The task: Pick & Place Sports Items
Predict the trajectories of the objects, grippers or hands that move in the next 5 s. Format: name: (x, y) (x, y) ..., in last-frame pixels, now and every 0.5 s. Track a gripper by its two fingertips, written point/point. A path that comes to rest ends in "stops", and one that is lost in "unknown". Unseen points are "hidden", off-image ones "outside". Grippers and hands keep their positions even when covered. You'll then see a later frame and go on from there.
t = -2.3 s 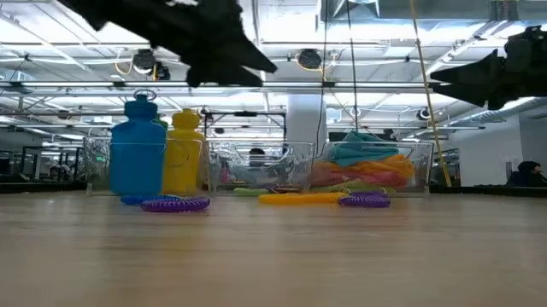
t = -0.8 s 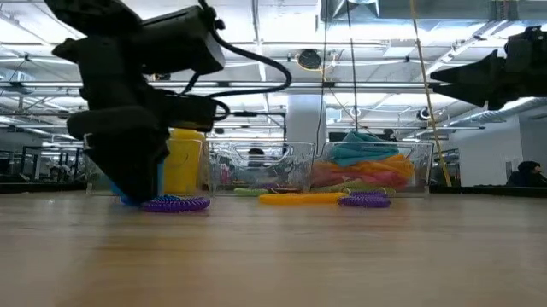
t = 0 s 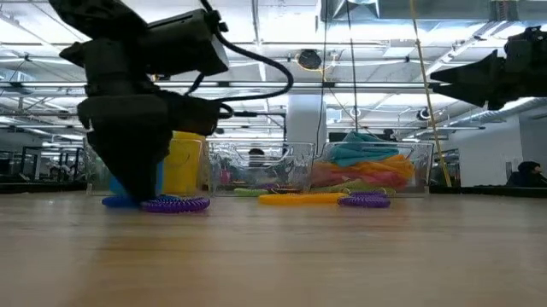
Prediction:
blue coil wristband: (132, 202) (219, 142) (283, 75) (269, 92) (255, 109) (244, 122) (242, 124) (236, 159) (232, 188) stops
left gripper: (145, 206)/(150, 202) (226, 130)/(229, 128) (290, 67)/(292, 63) (276, 84)/(279, 81) (263, 101)/(266, 98) (252, 115)/(255, 113) (250, 116)/(254, 113) (255, 109)/(267, 101) (257, 103)/(273, 89) (234, 134)/(245, 121) (213, 196)/(222, 190)

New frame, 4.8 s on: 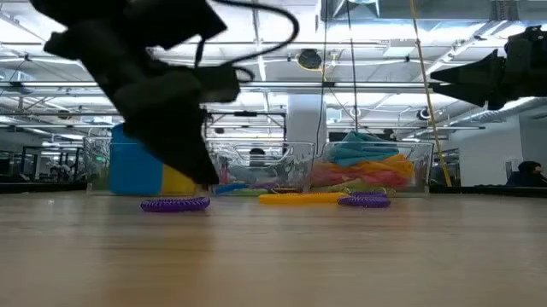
purple coil wristband: (175, 205) (181, 194) (168, 202) (163, 205) (173, 205) (208, 184) (268, 131) (299, 102) (285, 109) (271, 115) (263, 142)
left gripper: (210, 187)/(219, 181) (218, 210)/(227, 205) (203, 185)/(216, 179) (176, 193)/(187, 188) (176, 205)/(182, 201) (211, 184)/(215, 181) (264, 132)/(267, 129) (291, 104)/(294, 100) (279, 109)/(282, 106) (266, 115)/(270, 112) (259, 118)/(269, 114)

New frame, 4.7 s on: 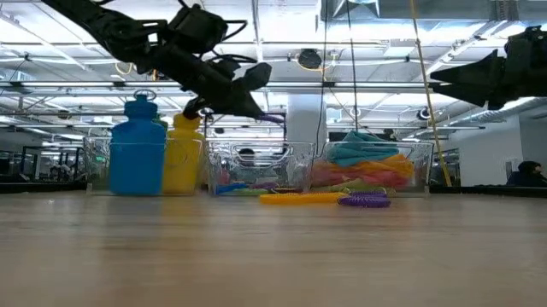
purple coil wristband: (266, 118) (262, 158) (258, 183) (256, 186) stops
orange coil wristband: (286, 200) (286, 200) (286, 200) (286, 200) (286, 200) (286, 200) (286, 200) (280, 197) (277, 197) (265, 198) (274, 193)
left gripper: (262, 117)/(265, 114) (257, 119)/(272, 114) (257, 111)/(277, 101) (264, 87)/(276, 70) (270, 63)/(276, 38) (288, 124)/(294, 108) (305, 184)/(311, 178) (310, 201)/(315, 196) (309, 202)/(314, 198) (297, 203)/(303, 199) (310, 195)/(315, 192)

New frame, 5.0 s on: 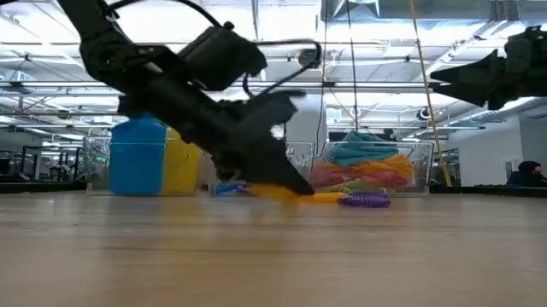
orange coil wristband: (274, 193) (278, 93) (259, 115) (268, 165) (272, 188) stops
left gripper: (310, 195)/(315, 192) (305, 85)/(309, 82) (269, 106)/(273, 103) (274, 100)/(277, 97) (253, 57)/(256, 54) (195, 23)/(198, 19) (164, 49)/(167, 46) (147, 66)/(150, 62) (129, 69)/(132, 65) (118, 67)/(121, 64) (113, 66)/(115, 62)

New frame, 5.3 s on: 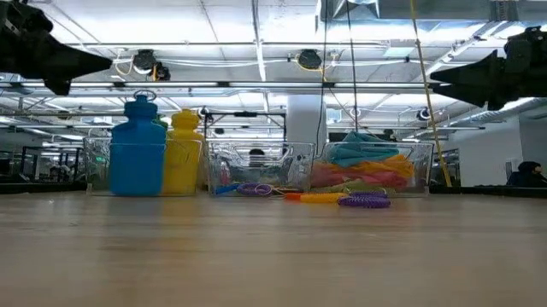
left gripper: (110, 65)/(113, 61) (109, 68)/(111, 64) (109, 67)/(112, 63) (114, 85)/(116, 82) (116, 95)/(118, 91) (117, 101)/(120, 98) stops
right gripper: (430, 76)/(432, 89) (430, 76)/(432, 89) (430, 76)/(432, 89) (430, 76)/(432, 89) (430, 74)/(432, 89) (431, 71)/(432, 89) (430, 70)/(432, 93) (426, 77)/(432, 103) (427, 76)/(434, 96) (437, 52)/(437, 60) (398, 84)/(397, 89)

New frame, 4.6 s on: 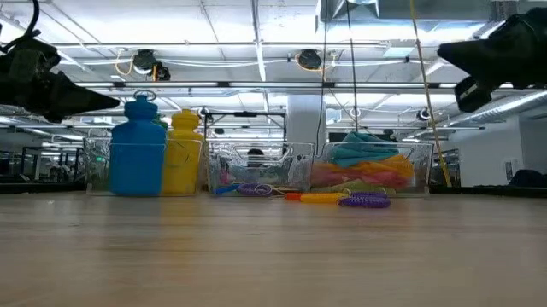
orange coil wristband: (325, 198) (325, 198) (325, 198) (325, 198) (327, 200) (329, 201) (328, 202) (327, 203) (327, 205) (340, 206) (356, 207)
red coil wristband: (304, 196) (304, 196) (304, 196) (305, 196) (309, 197) (312, 197) (312, 196) (312, 194) (311, 192) (321, 192) (335, 200)
purple coil wristband: (364, 202) (364, 202) (364, 202) (366, 202) (374, 204) (383, 205) (387, 206) (391, 206) (394, 206) (430, 209) (433, 209)
blue water bottle: (138, 148) (138, 148) (138, 148) (138, 148) (138, 148) (138, 148) (135, 148) (131, 148) (127, 148) stops
clear plastic bin: (144, 166) (144, 166) (144, 166) (144, 166) (144, 166) (144, 166) (141, 166) (137, 166) stops
right gripper: (439, 47)/(438, 53) (387, 93)/(387, 99) (335, 139)/(337, 144) (296, 178)/(299, 182) (308, 185)/(312, 189) (321, 193)/(325, 196) (318, 194)/(322, 197) (311, 193)/(315, 197) (304, 192)/(309, 196) (318, 192)/(323, 195) (344, 158)/(351, 163)

